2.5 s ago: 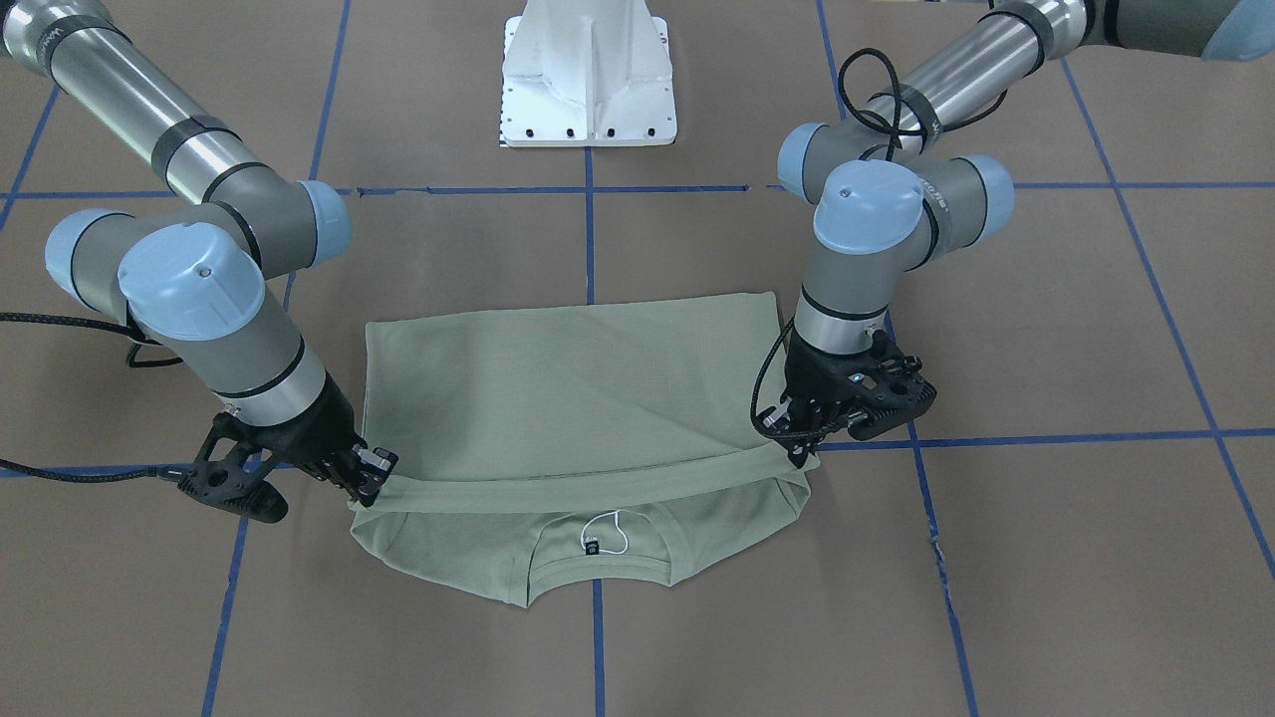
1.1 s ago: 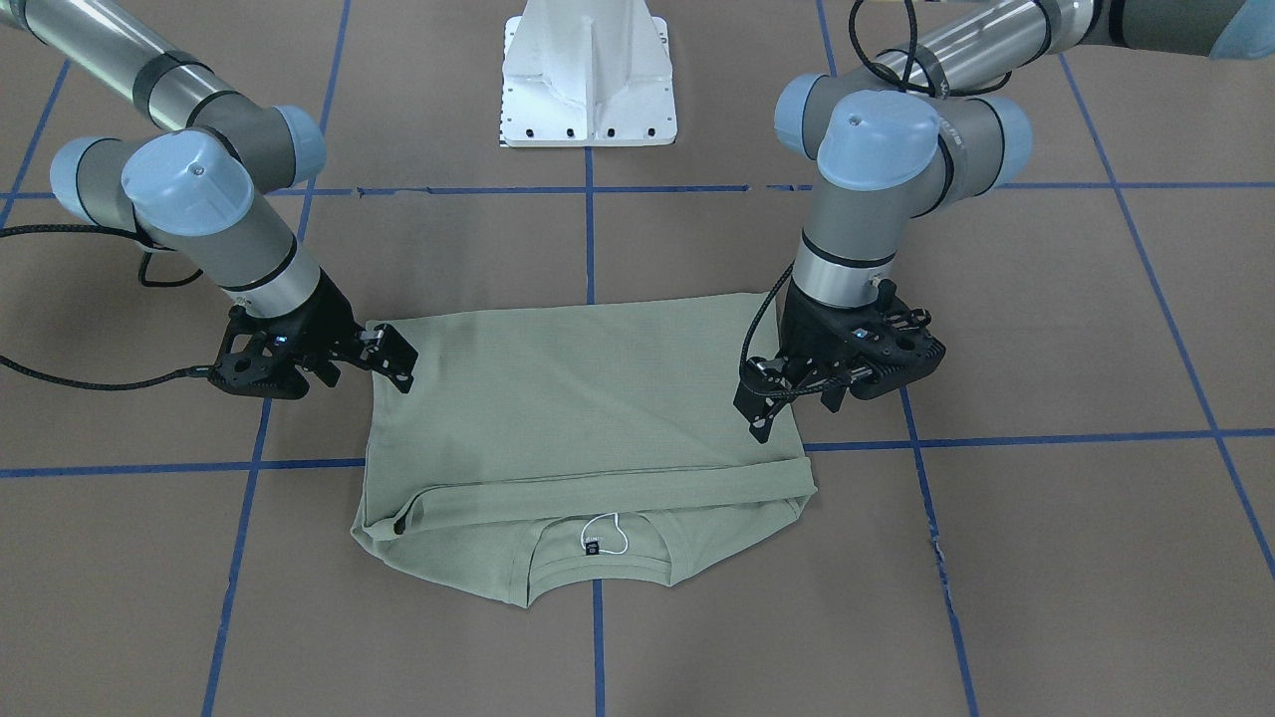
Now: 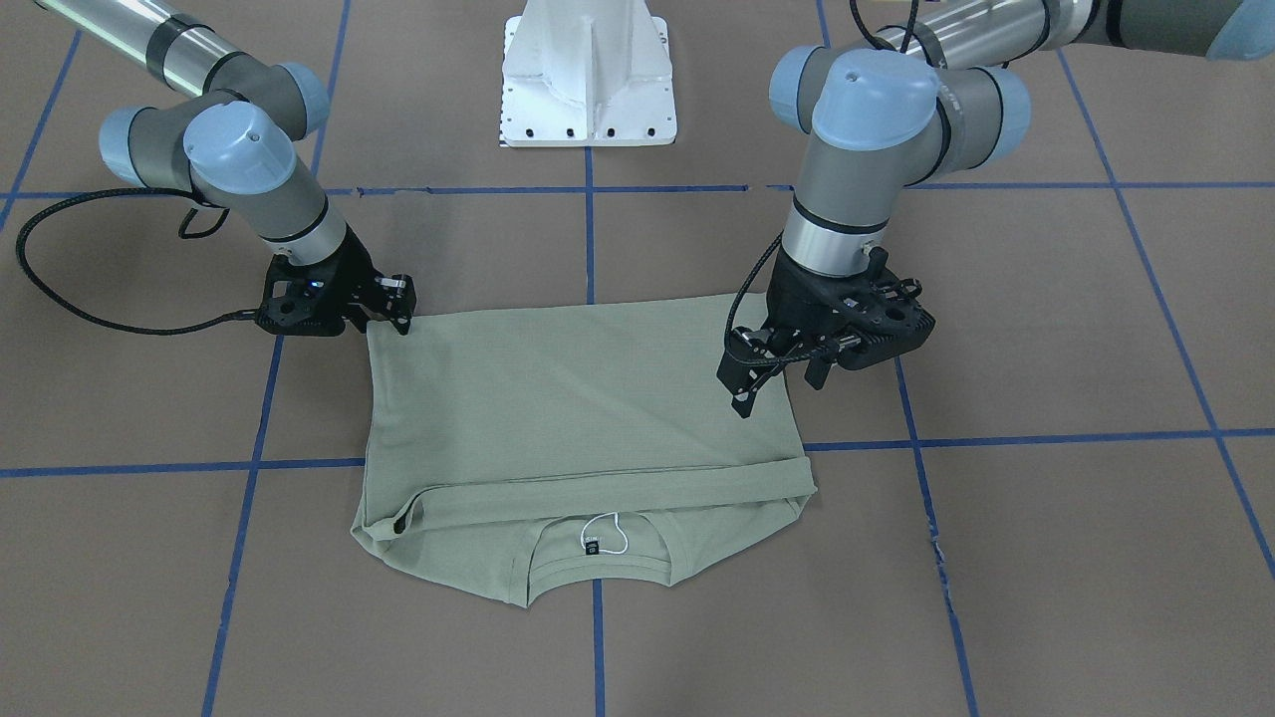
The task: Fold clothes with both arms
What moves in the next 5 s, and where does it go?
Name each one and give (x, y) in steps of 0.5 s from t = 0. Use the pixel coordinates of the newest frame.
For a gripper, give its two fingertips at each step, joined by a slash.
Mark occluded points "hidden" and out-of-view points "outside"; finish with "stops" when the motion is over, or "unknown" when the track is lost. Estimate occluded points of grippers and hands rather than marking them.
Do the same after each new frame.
olive green shirt: (582, 440) (580, 440) (562, 423) (512, 374) (462, 325) (428, 293) (428, 293) (428, 293) (428, 293) (428, 293) (441, 300)
robot's left gripper: (809, 388)/(742, 412) (807, 385)/(740, 409) (803, 382)/(735, 406) (789, 365)/(722, 388) (780, 351)/(713, 372) (748, 315)/(680, 330) (685, 256)/(626, 273) (658, 235)/(607, 260) (655, 244)/(609, 267) (634, 259)/(627, 262) (641, 277)/(639, 278)
robot's right gripper: (409, 328)/(365, 327) (388, 327)/(387, 327) (355, 298)/(354, 298) (324, 211)/(323, 211) (316, 99)/(315, 99) (339, 89)/(299, 92) (338, 138)/(276, 145) (336, 170)/(274, 177) (332, 177)/(269, 183) (325, 182)/(263, 187) (317, 193)/(255, 196)

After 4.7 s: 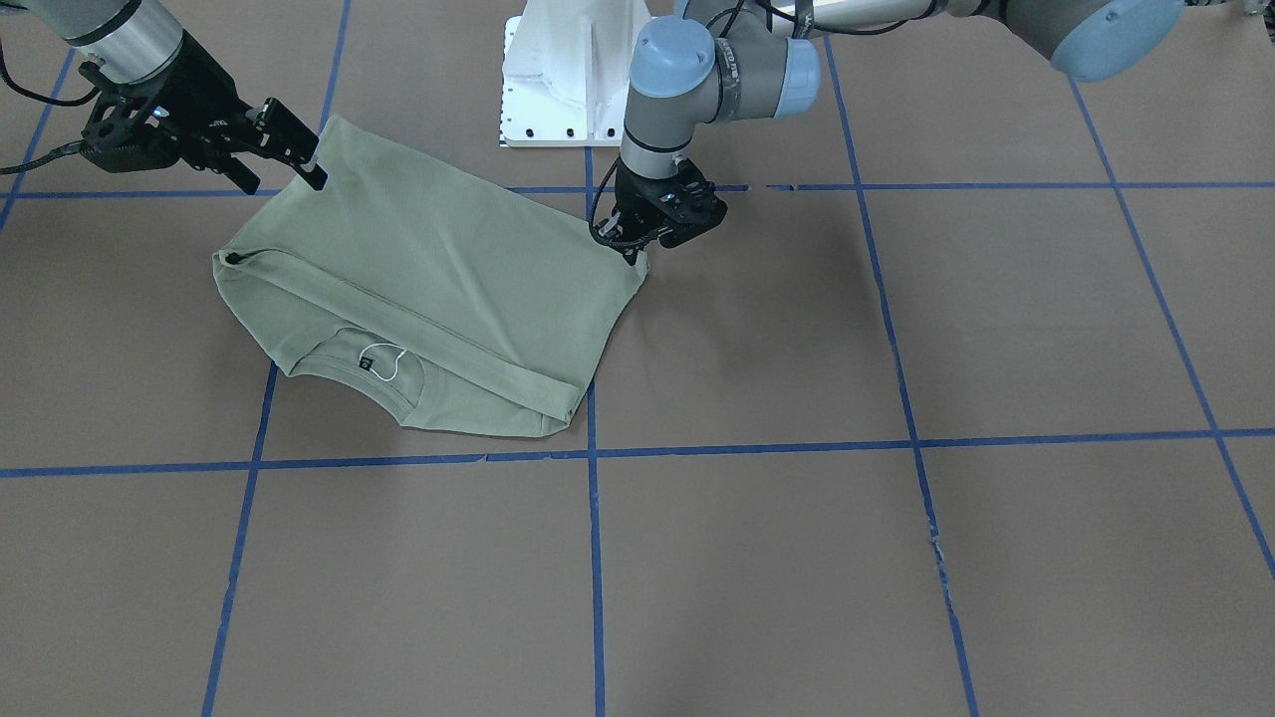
olive green shirt: (428, 293) (448, 304) (484, 339) (522, 376) (555, 410) (560, 424) (566, 438) stops
robot's left gripper: (631, 260)/(630, 261) (652, 294)/(650, 294) (714, 369)/(712, 369) (742, 467)/(741, 467) (709, 557)/(707, 558) (677, 601)/(661, 604) (723, 606)/(642, 618) (760, 557)/(680, 561) (833, 452)/(758, 447) (851, 383)/(771, 374) (849, 379)/(770, 370)
robot's right gripper: (323, 185)/(260, 190) (313, 197)/(251, 200) (316, 206)/(253, 209) (323, 216)/(260, 219) (321, 215)/(258, 218) (318, 211)/(255, 214) (324, 223)/(260, 225) (386, 247)/(317, 250) (506, 271)/(434, 279) (543, 276)/(477, 288) (535, 284)/(471, 295)

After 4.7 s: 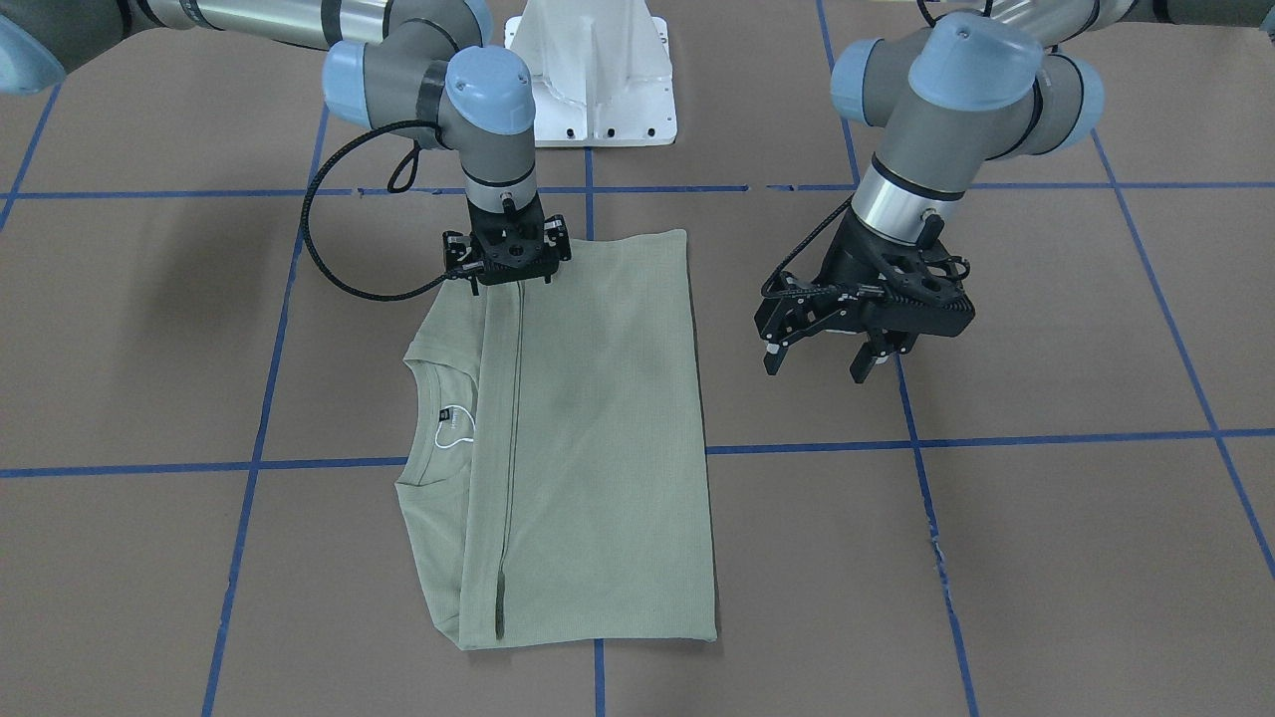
robot's right gripper: (543, 279)/(478, 290) (532, 286)/(468, 296) (513, 288)/(448, 298) (489, 283)/(423, 293) (493, 283)/(427, 292) (514, 287)/(449, 297) (508, 299)/(442, 310) (504, 306)/(438, 316) (494, 309)/(427, 318) (438, 311)/(369, 320) (456, 306)/(384, 317)

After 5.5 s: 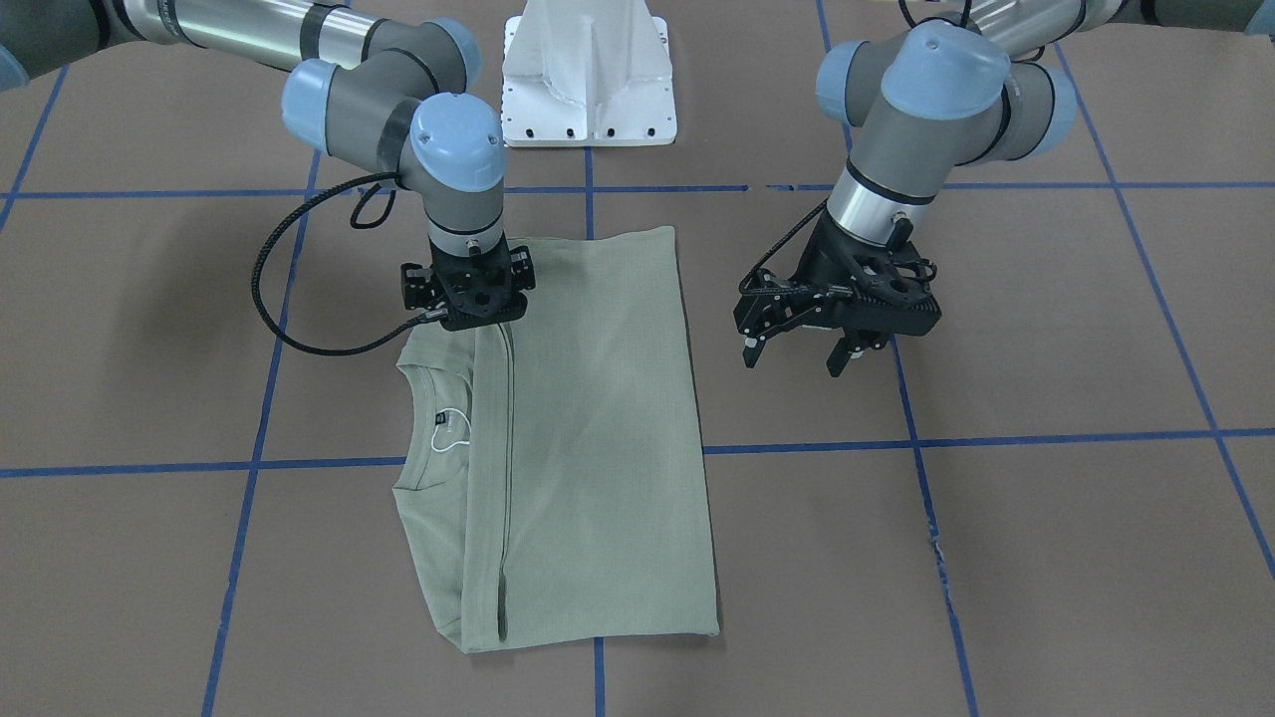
robot's left gripper: (827, 373)/(750, 364) (827, 373)/(749, 363) (825, 370)/(748, 360) (823, 361)/(746, 350) (821, 360)/(745, 349) (822, 358)/(745, 347) (819, 352)/(742, 340) (816, 347)/(738, 334) stops
robot's right gripper: (504, 303)/(436, 316) (500, 305)/(434, 317) (480, 312)/(413, 323) (438, 325)/(369, 334) (403, 335)/(332, 344) (398, 350)/(324, 362) (446, 381)/(371, 398) (472, 443)/(400, 464) (455, 462)/(382, 484) (386, 504)/(307, 528) (412, 521)/(329, 549)

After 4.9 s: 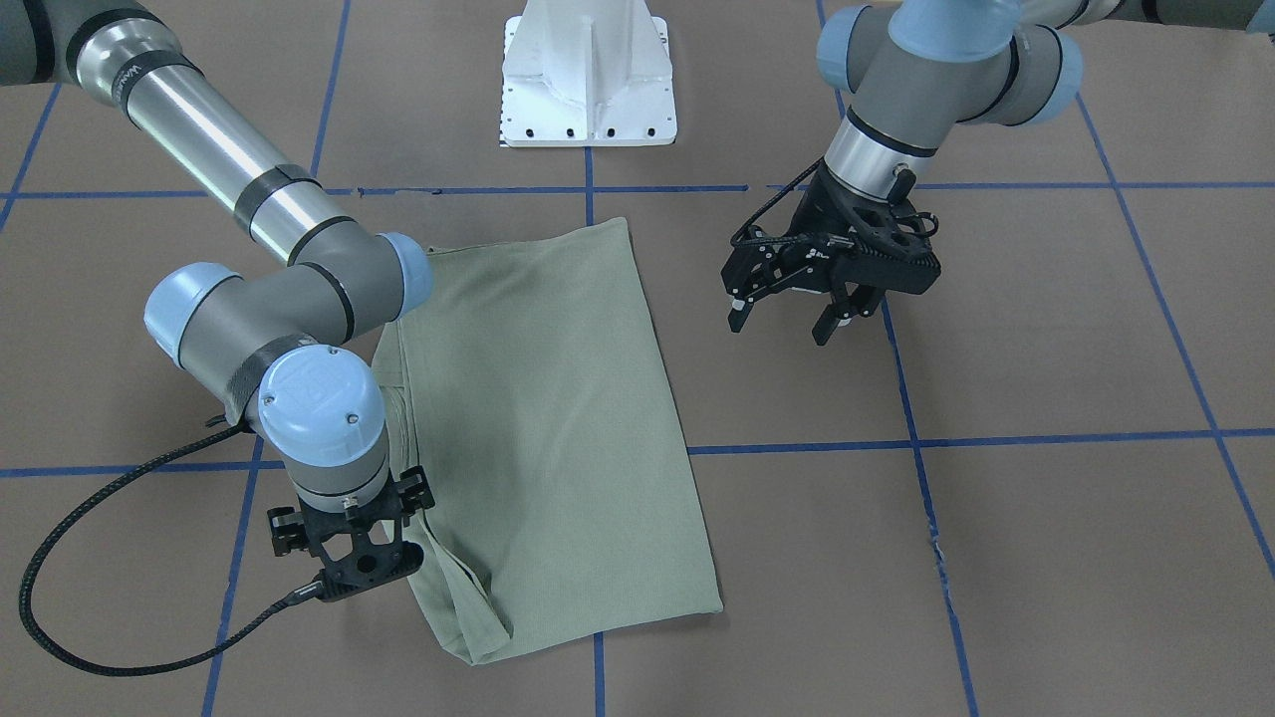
olive green shirt: (538, 440) (538, 440) (538, 440) (532, 448) (521, 462) stops
robot's left gripper: (813, 342)/(736, 329) (815, 342)/(738, 330) (815, 340)/(737, 326) (815, 338)/(738, 324) (815, 337)/(738, 324) (813, 336)/(736, 323) (753, 302)/(682, 294) (656, 226)/(597, 228) (631, 214)/(578, 225) (622, 242)/(570, 257) (626, 250)/(575, 265)
robot's right gripper: (403, 519)/(320, 546) (468, 542)/(387, 572) (480, 545)/(403, 574) (466, 566)/(389, 596) (411, 606)/(327, 634) (376, 623)/(288, 649) (402, 594)/(313, 623) (386, 470)/(299, 493) (356, 401)/(273, 420) stops

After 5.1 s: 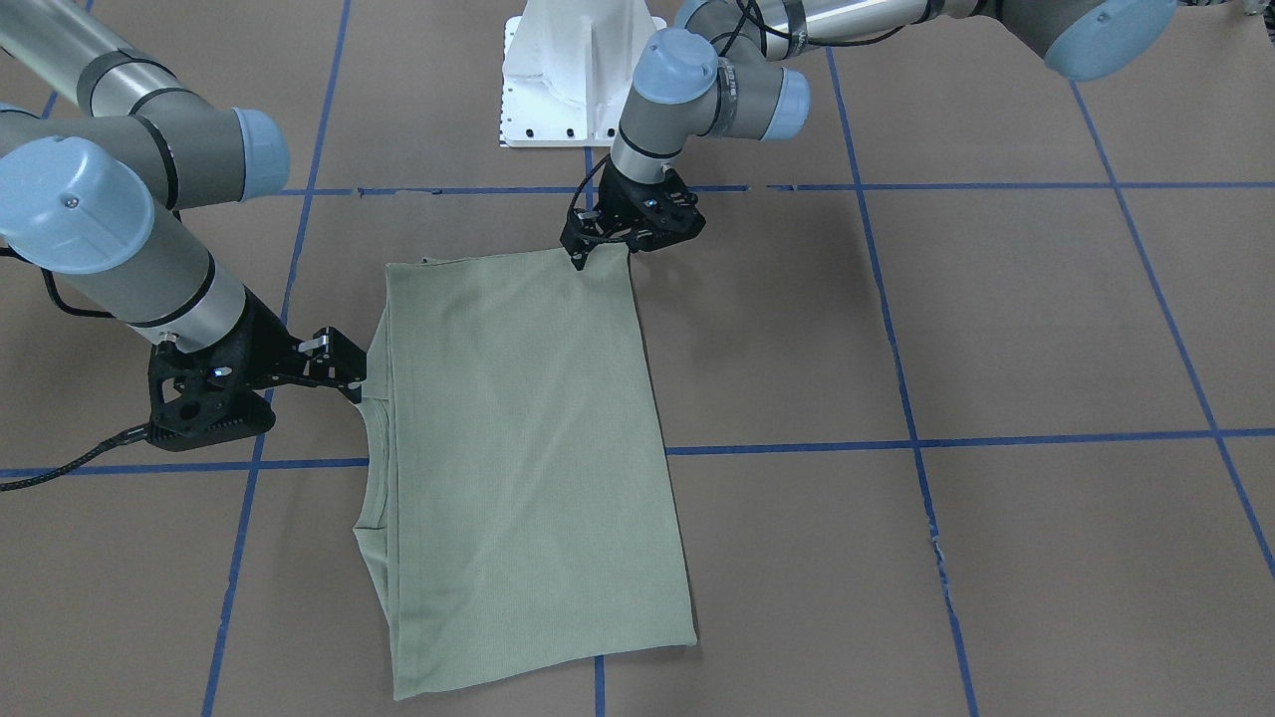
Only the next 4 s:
robot's left gripper: (628, 250)/(577, 265) (632, 249)/(581, 265) (625, 251)/(581, 265) (611, 256)/(589, 263) (600, 253)/(597, 253) (616, 245)/(614, 246) (619, 229)/(616, 230) stops
robot's right gripper: (356, 396)/(273, 414) (358, 397)/(274, 414) (357, 398)/(274, 415) (358, 398)/(275, 415) (371, 393)/(290, 408) (432, 352)/(358, 352) (469, 281)/(404, 268) (459, 260)/(405, 236) (457, 263)/(405, 236)

